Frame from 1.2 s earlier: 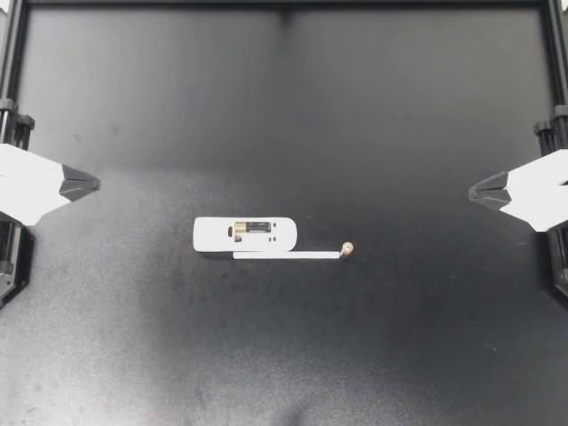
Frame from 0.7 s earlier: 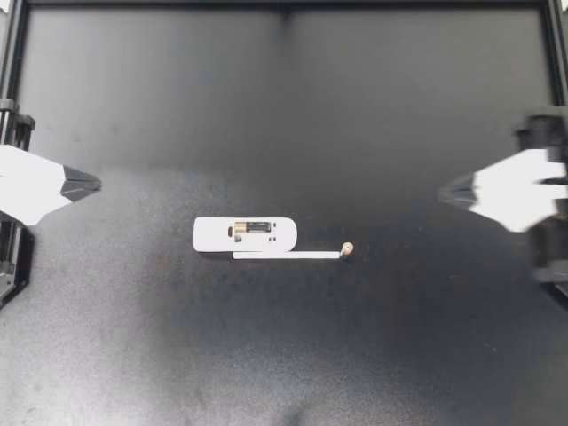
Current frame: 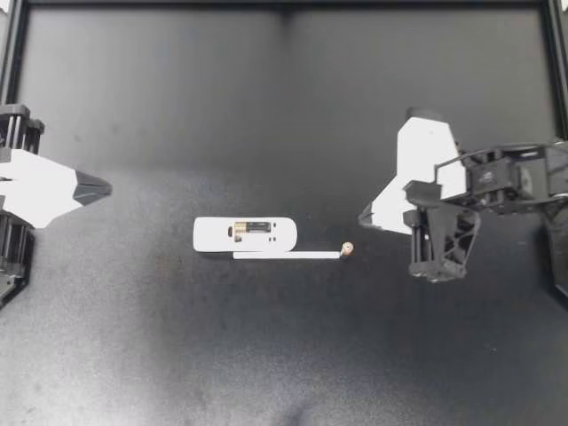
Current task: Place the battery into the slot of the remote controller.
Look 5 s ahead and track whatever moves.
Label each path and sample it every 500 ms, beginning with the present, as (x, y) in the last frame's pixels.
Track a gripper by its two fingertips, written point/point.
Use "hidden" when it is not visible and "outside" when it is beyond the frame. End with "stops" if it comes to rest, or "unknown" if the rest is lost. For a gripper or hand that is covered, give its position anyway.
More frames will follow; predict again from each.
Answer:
black and copper battery: (346, 250) (346, 250) (346, 250) (336, 245) (320, 236) (304, 226) (278, 218) (266, 221) (263, 229) (261, 234) (259, 237)
robot's left gripper: (91, 184)/(91, 184) (93, 186)/(93, 186) (98, 188)/(98, 188) (100, 189)/(100, 189) (100, 189)/(100, 189) (159, 192)/(159, 192) (185, 210)/(185, 210) (197, 217)/(197, 217) stops
robot's right gripper: (370, 218)/(370, 218) (358, 253)/(360, 209) (353, 258)/(355, 216) (351, 262)/(353, 222) (350, 256)/(350, 240) (325, 238)/(326, 224) (289, 221)/(291, 207) (280, 225)/(281, 211) (273, 233)/(275, 220) (280, 239)/(281, 227) (276, 244)/(277, 227)

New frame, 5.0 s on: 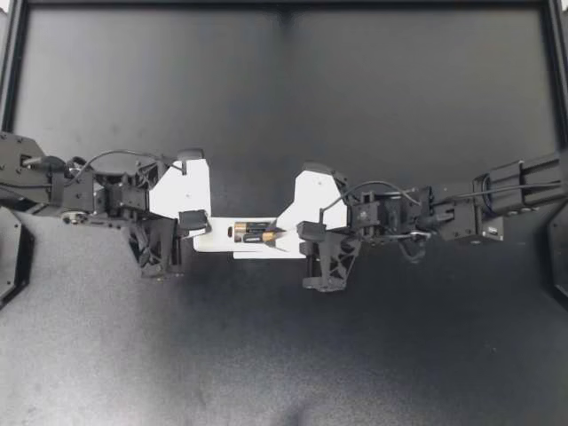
robot's left gripper: (197, 220)/(197, 220) (196, 221)/(196, 221) (196, 221)/(196, 221) (195, 221)/(195, 221) (195, 221)/(195, 221) (195, 221)/(195, 221) (196, 221)/(196, 221) (228, 211)/(228, 211) (251, 222)/(251, 222) (255, 222)/(255, 222) (250, 197)/(250, 197)
robot's right gripper: (276, 244)/(277, 227) (268, 246)/(273, 207) (286, 220)/(293, 218) (289, 231)/(289, 231) (281, 232)/(282, 231) (277, 231)/(277, 231) (279, 234)/(279, 234) (314, 215)/(314, 215) (342, 200)/(343, 200) (342, 198)/(342, 198) (332, 185)/(332, 185)

